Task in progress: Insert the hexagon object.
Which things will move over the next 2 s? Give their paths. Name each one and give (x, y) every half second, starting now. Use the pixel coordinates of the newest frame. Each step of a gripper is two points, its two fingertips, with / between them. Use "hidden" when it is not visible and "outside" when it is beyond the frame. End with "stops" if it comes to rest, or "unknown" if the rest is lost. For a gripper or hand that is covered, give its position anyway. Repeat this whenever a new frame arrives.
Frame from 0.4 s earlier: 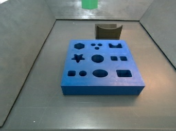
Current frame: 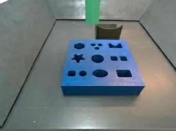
green hexagonal peg: (92, 7) (88, 20) (83, 29) (80, 32) (78, 38)
robot gripper: outside (81, 16)/(95, 16) (76, 26)/(90, 25) (73, 29)/(87, 29) (72, 35)/(84, 35)

